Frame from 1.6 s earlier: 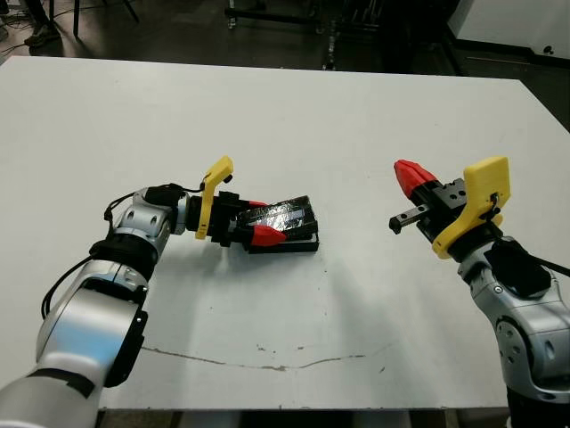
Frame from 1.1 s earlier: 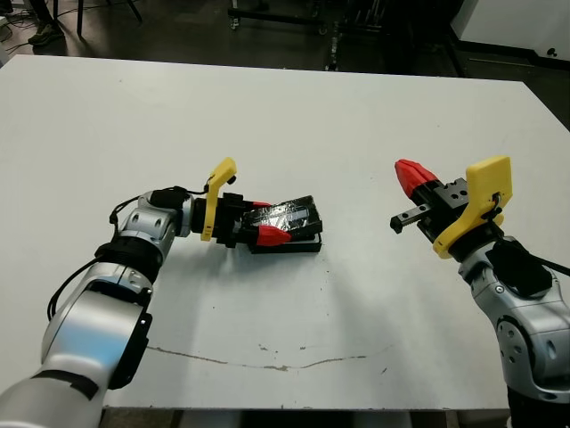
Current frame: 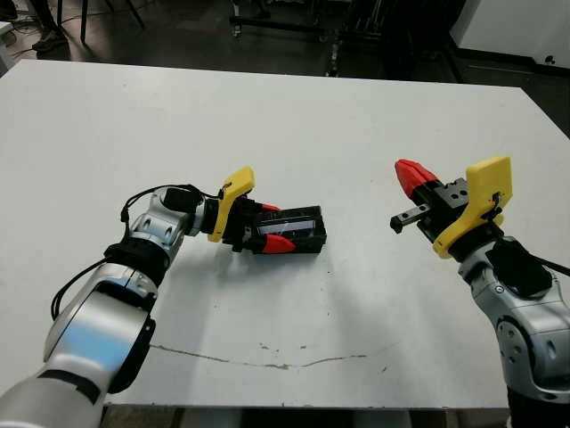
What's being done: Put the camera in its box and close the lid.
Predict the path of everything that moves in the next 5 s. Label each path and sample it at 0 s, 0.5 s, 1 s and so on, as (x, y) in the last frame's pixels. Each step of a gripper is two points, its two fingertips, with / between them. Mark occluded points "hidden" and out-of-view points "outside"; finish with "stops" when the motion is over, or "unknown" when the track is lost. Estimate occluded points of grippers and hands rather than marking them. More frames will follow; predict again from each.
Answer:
left gripper: (296, 247)/(285, 211) (297, 248)/(287, 212) (297, 251)/(287, 214) (295, 255)/(287, 212) (294, 255)/(288, 208) (285, 254)/(278, 208) (249, 256)/(243, 207) (207, 257)/(202, 206) (216, 216)/(199, 147) (249, 220)/(242, 144) (263, 247)/(267, 181)

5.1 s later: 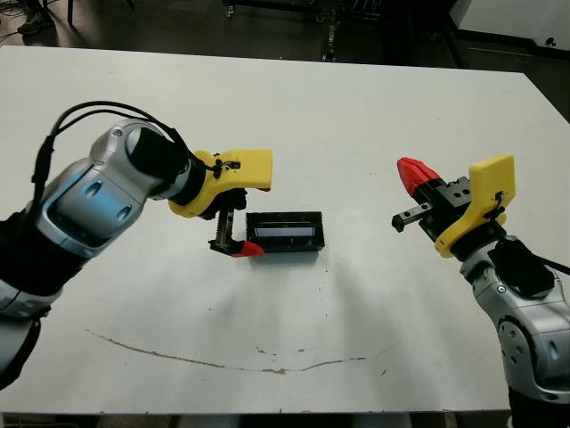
black box lid with window: (285, 231) (285, 231) (285, 231) (285, 231) (285, 231) (285, 231) (285, 231) (285, 234) (286, 234) (289, 228) (283, 210)
left gripper: (265, 252)/(271, 189) (263, 252)/(268, 191) (261, 252)/(265, 193) (258, 252)/(262, 194) (257, 253)/(262, 197) (255, 258)/(259, 202) (262, 256)/(259, 200) (268, 255)/(262, 218) (267, 253)/(263, 217) (269, 244)/(268, 207) (262, 223)/(265, 190)

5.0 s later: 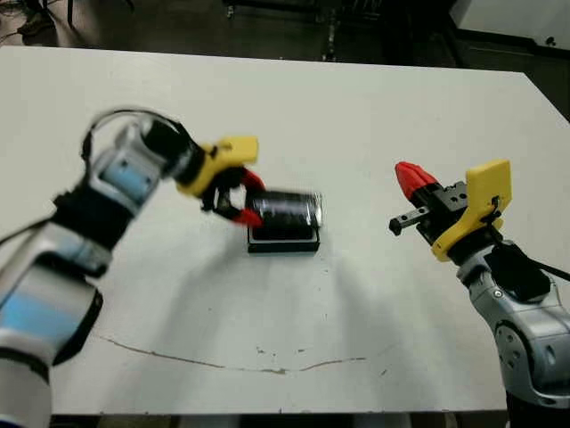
black box lid with window: (283, 210) (276, 217) (272, 221) (271, 224) (273, 225) (274, 224) (275, 223) (277, 223) (280, 224) (285, 227) (288, 228)
left gripper: (262, 223)/(265, 190) (255, 232)/(254, 197) (252, 239)/(248, 204) (252, 243)/(246, 211) (253, 245)/(248, 213) (255, 246)/(250, 214) (257, 249)/(252, 214) (260, 252)/(256, 214) (263, 253)/(259, 214) (266, 254)/(263, 216) (268, 254)/(266, 218)

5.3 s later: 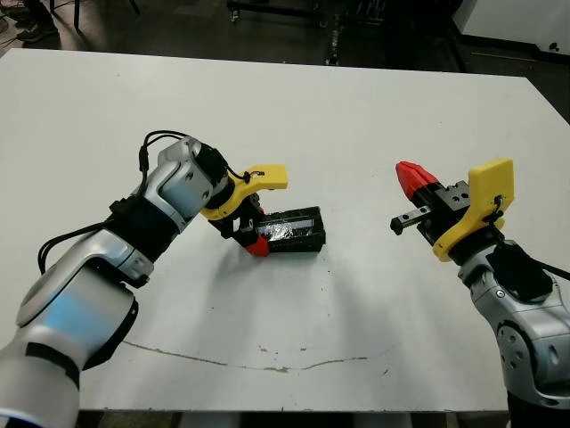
left gripper: (268, 255)/(266, 218) (268, 256)/(268, 219) (270, 257)/(276, 214) (243, 259)/(247, 213) (217, 262)/(218, 213) (191, 264)/(190, 212) (245, 175)/(223, 144) (277, 159)/(256, 144) (295, 191)/(289, 188) (297, 205)/(293, 203) (257, 181)/(252, 179)

